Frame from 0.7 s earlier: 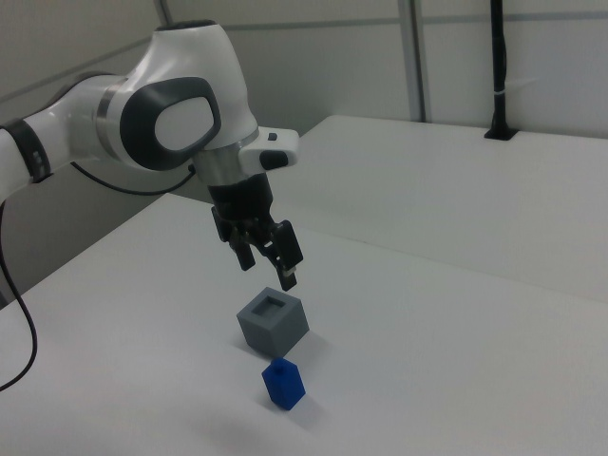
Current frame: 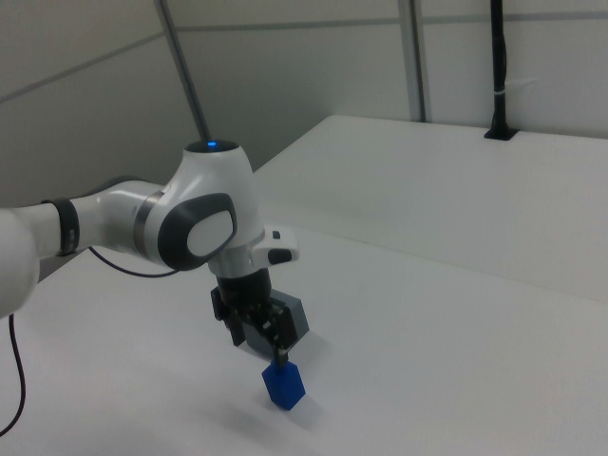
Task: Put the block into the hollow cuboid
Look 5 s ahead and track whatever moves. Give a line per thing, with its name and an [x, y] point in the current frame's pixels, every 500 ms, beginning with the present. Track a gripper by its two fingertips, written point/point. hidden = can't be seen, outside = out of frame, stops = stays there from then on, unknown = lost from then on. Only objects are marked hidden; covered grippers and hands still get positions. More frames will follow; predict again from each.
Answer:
blue block: [283, 384] [283, 384] [283, 382] [282, 372] [278, 329] [274, 289] [269, 292] [265, 294] [262, 296] stops
gripper: [282, 361]/[243, 343] [294, 387]/[257, 371] [288, 390]/[258, 376] [292, 377]/[273, 368] [292, 309]/[273, 302] [281, 293]/[262, 288] [272, 293]/[256, 286] [268, 298]/[253, 291] [268, 299]/[252, 292] [268, 299]/[251, 293] [266, 307]/[251, 298]

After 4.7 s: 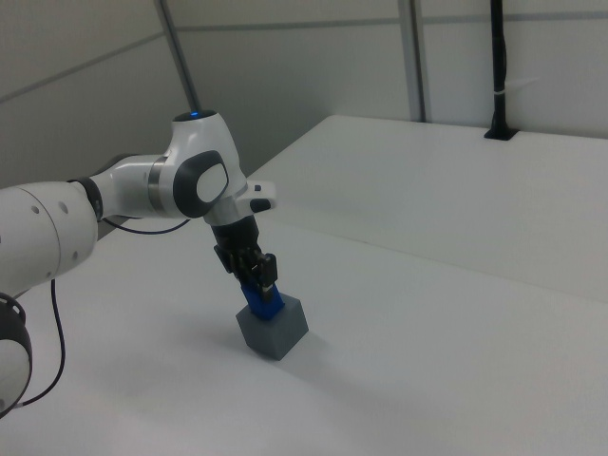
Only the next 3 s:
gripper: [268, 299]/[251, 292] [265, 307]/[251, 298] [272, 289]/[245, 273] [264, 257]/[229, 242] [260, 278]/[223, 260] [265, 281]/[229, 263] [266, 281]/[229, 263]

